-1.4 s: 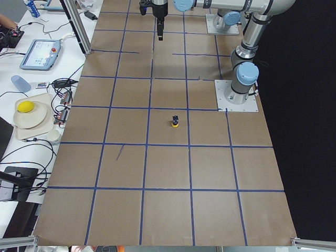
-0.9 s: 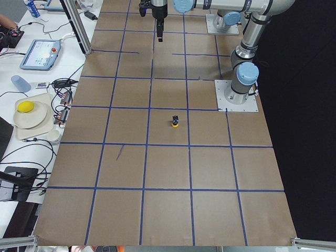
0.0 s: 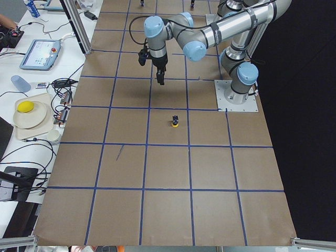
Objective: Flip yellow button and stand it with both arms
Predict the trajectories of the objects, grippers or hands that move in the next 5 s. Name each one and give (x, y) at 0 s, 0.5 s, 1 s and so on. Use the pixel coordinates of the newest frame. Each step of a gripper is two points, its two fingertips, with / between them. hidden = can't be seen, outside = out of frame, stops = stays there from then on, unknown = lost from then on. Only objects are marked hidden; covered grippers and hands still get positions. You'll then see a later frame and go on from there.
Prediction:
yellow and black push button: (175, 121) (175, 121) (175, 121) (175, 121) (175, 121) (174, 121) (174, 120) hidden hidden hidden (179, 30)
robot's left gripper: (163, 86)/(164, 74) (165, 108)/(171, 96) (167, 117)/(177, 108) (167, 121)/(180, 115) (167, 125)/(180, 120) (172, 124)/(179, 122) (173, 122)/(178, 120) (175, 105)/(180, 103) (176, 86)/(180, 82) (179, 64)/(182, 60) (180, 39)/(182, 34)

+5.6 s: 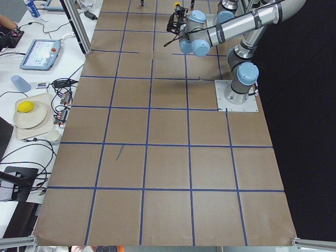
robot's left gripper: (179, 14)/(180, 9) (177, 8)/(179, 3) (177, 6)/(178, 1) outside outside outside outside outside (180, 2)/outside (177, 8)/outside (167, 5)/outside

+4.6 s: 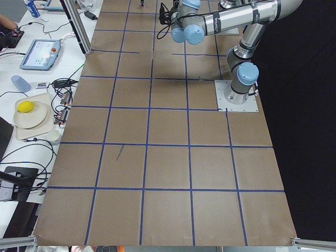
robot's left gripper: (175, 9)/outside (166, 4)/outside (169, 11)/outside (167, 34)/(169, 18) (164, 43)/(166, 31) (159, 44)/(160, 33) (155, 43)/(155, 33) (155, 42)/(155, 31) (154, 39)/(154, 28) stops
robot's right gripper: outside outside (168, 0)/outside (165, 1)/outside (166, 4)/(164, 2) (168, 3)/outside outside outside outside outside outside

